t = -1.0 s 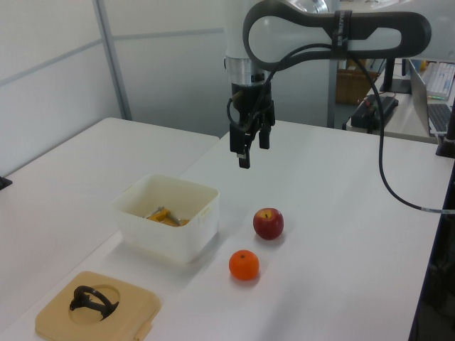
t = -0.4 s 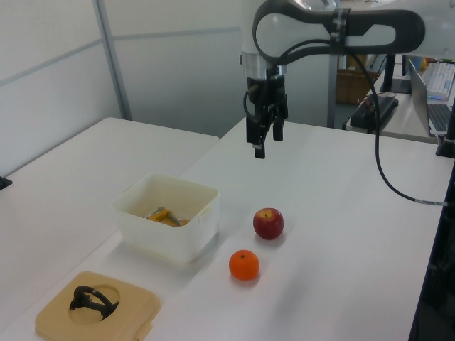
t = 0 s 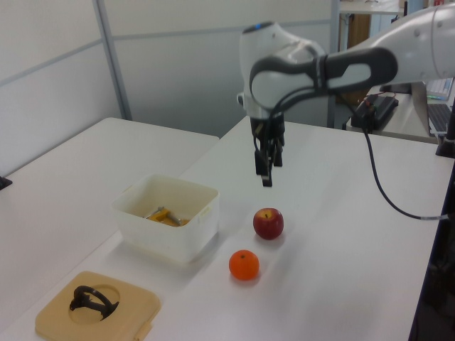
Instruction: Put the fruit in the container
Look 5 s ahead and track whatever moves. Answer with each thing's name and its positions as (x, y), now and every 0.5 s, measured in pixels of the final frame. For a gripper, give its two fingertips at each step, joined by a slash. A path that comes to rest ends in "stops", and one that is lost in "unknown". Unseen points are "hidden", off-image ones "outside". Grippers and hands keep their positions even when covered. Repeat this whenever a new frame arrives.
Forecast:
red apple: (268, 224) (268, 224) (268, 224) (258, 195) (239, 168) (208, 171) (195, 198) (196, 215) stops
orange: (244, 265) (244, 265) (244, 265) (244, 265) (244, 265) (244, 265) (244, 265) (244, 265) (244, 265) (244, 265) (236, 249)
gripper: (278, 166)/(268, 184) (276, 202)/(268, 221) (275, 215)/(267, 234) (269, 190)/(260, 209) (251, 156)/(239, 174) (208, 163)/(190, 178) (204, 169)/(181, 184) (225, 195)/(208, 216) (253, 230)/(242, 255) (253, 253)/(242, 278) (248, 249)/(239, 269)

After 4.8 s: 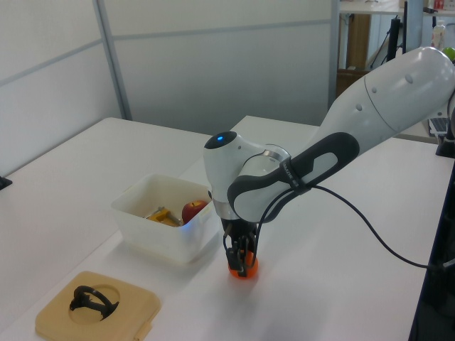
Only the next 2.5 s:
orange: (243, 264) (222, 221) (196, 195) (186, 211) hidden hidden
gripper: (251, 255)/(243, 276) (231, 212)/(221, 230) (209, 187)/(196, 204) (195, 186)/(177, 202) (209, 182)/(186, 200) (250, 174)/(230, 197)

